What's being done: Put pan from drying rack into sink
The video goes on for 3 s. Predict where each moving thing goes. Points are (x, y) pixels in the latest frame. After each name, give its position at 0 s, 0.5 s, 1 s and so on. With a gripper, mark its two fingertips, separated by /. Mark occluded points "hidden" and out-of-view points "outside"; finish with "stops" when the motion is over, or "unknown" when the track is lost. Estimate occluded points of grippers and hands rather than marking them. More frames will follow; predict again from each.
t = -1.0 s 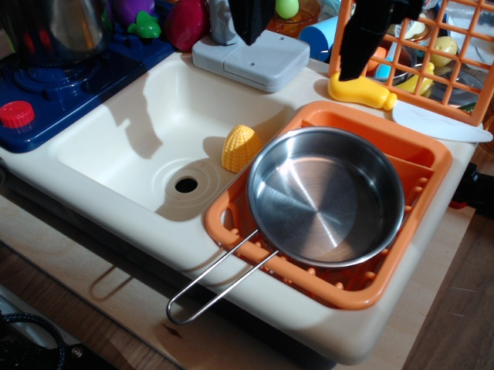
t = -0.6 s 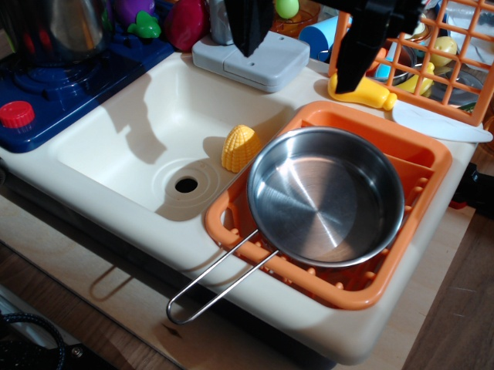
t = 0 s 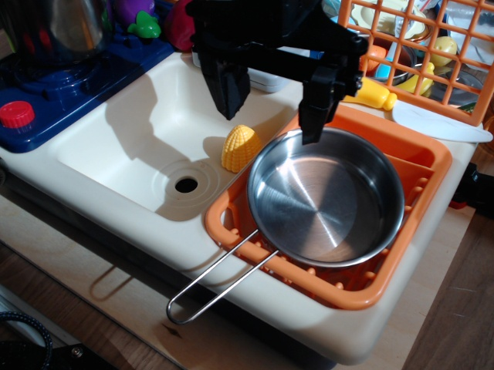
steel pan with wire handle: (318, 202) (318, 202) (318, 202) (317, 190) (298, 126) (219, 112) (158, 110)
black robot gripper: (229, 120)/(310, 144) (229, 152)/(301, 172) (250, 166)/(301, 184) (247, 163)/(268, 171) (226, 96)/(244, 103) (163, 84)/(176, 92) (108, 82)/(117, 92)

